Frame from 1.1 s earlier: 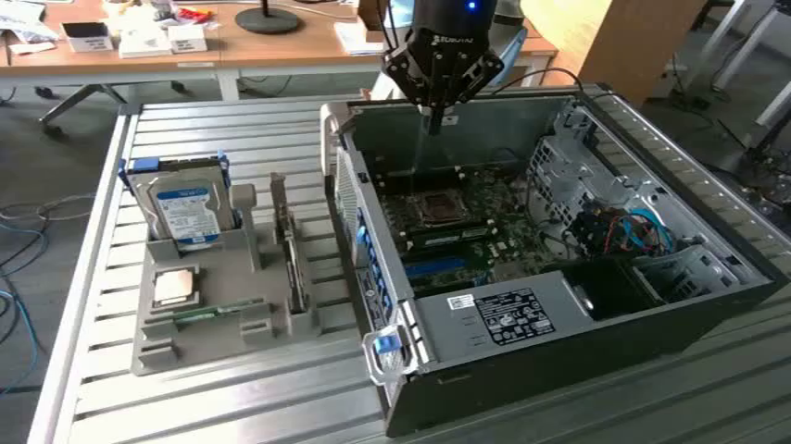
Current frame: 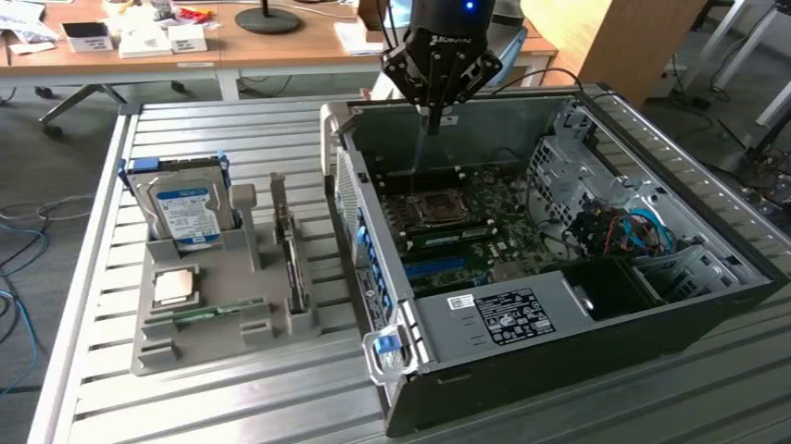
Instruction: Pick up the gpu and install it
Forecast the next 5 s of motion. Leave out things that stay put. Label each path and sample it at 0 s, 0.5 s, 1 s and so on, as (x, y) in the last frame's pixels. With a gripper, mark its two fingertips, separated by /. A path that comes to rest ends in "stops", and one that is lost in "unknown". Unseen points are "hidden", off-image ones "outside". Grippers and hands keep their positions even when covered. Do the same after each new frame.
gripper: (429, 130)/(429, 130) (426, 130)/(425, 130) (420, 131)/(419, 131) (413, 131)/(412, 131) (406, 132)/(406, 132) (399, 133)/(399, 133) (391, 133)/(391, 133) (382, 134)/(381, 134) (370, 135)/(370, 135) (357, 137)/(356, 137) (345, 138)/(344, 138)

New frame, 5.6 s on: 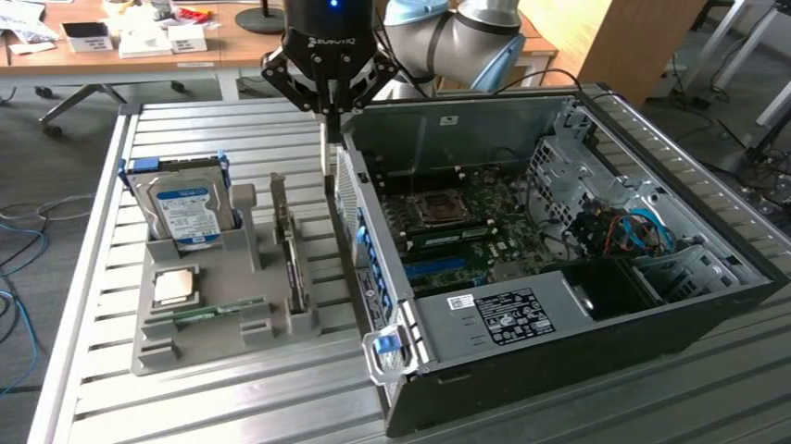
gripper: (334, 139)/(333, 139) (326, 139)/(326, 139) (319, 140)/(319, 140) (313, 141)/(313, 141) (312, 141)/(312, 141) (312, 141)/(312, 141) (310, 141)/(310, 141) (303, 142)/(302, 142) (294, 143)/(293, 143) (285, 143)/(284, 143) (281, 144)/(280, 144)

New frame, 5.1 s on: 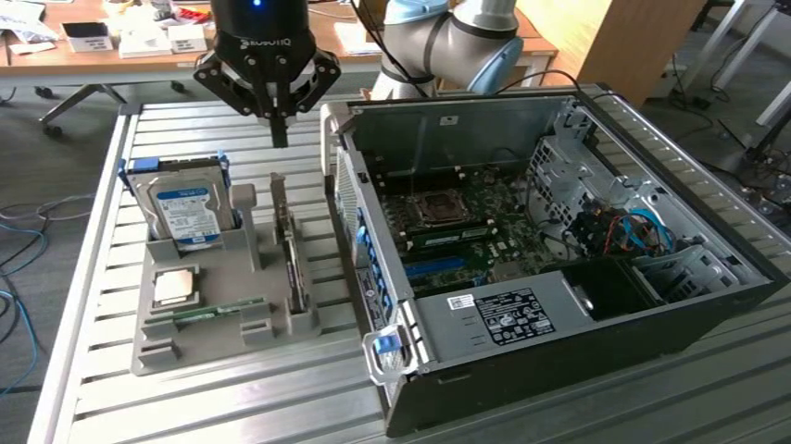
gripper: (281, 144)/(280, 144) (281, 146)/(280, 146) (281, 151)/(281, 151) (281, 155)/(281, 155) (281, 158)/(281, 158) (281, 161)/(280, 161) (280, 162)/(280, 162) (281, 163)/(280, 163) stops

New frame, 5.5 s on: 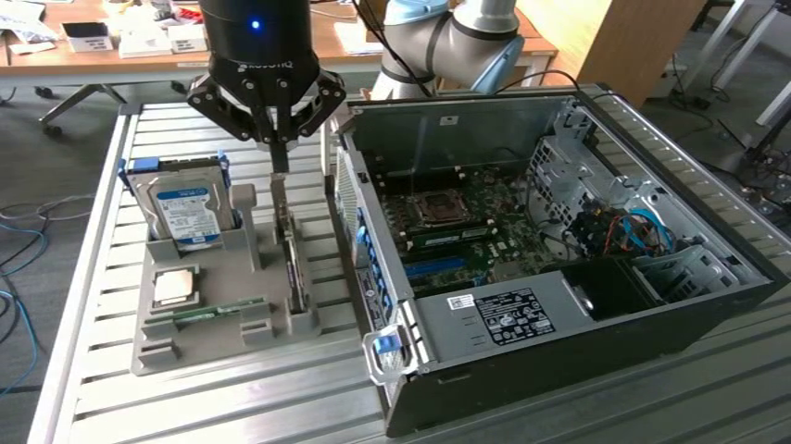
gripper: (282, 168)/(281, 168) (282, 170)/(281, 170) (279, 172)/(278, 172) (275, 173)/(274, 173) (274, 173)/(273, 173) (274, 173)/(273, 173) (274, 173)/(273, 173) (274, 173)/(273, 173) (277, 173)/(270, 174) (288, 172)/(259, 174) (293, 171)/(253, 174)

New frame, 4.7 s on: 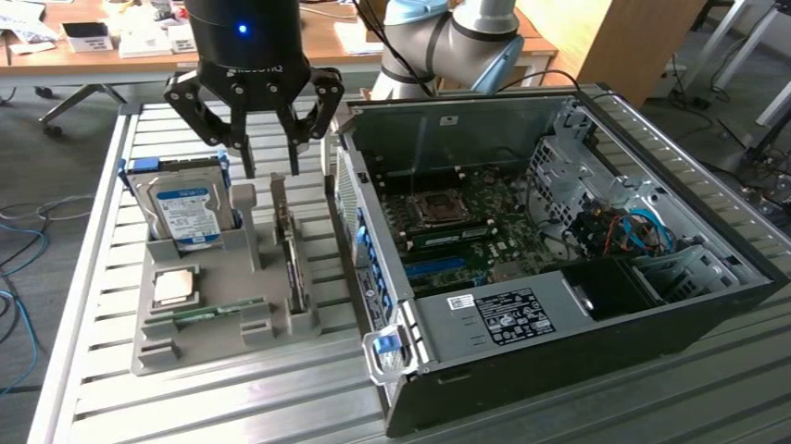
gripper: (291, 171)/(255, 174) (293, 171)/(253, 174) (293, 173)/(253, 176) (293, 174)/(253, 177) (294, 175)/(254, 178) (294, 178)/(254, 181) (294, 178)/(254, 182) (294, 181)/(255, 185) stops

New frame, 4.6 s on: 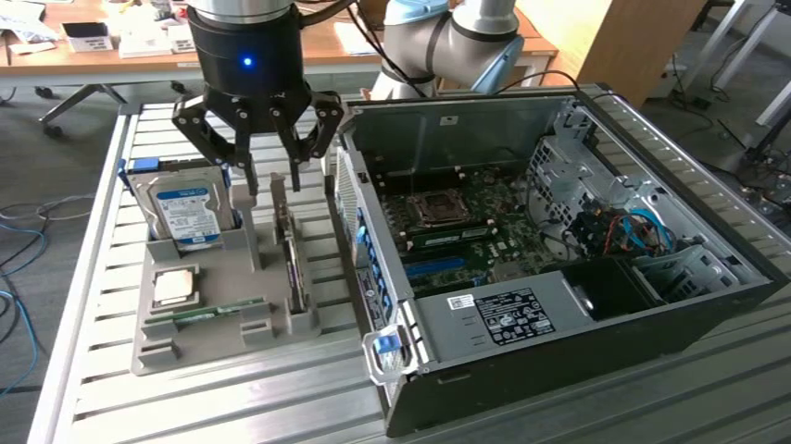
gripper: (295, 187)/(256, 190) (295, 187)/(256, 190) (295, 188)/(256, 191) (295, 191)/(257, 194) (295, 194)/(257, 197) (295, 194)/(257, 197) (296, 196)/(258, 200) (296, 201)/(259, 204) (297, 205)/(260, 209) stops

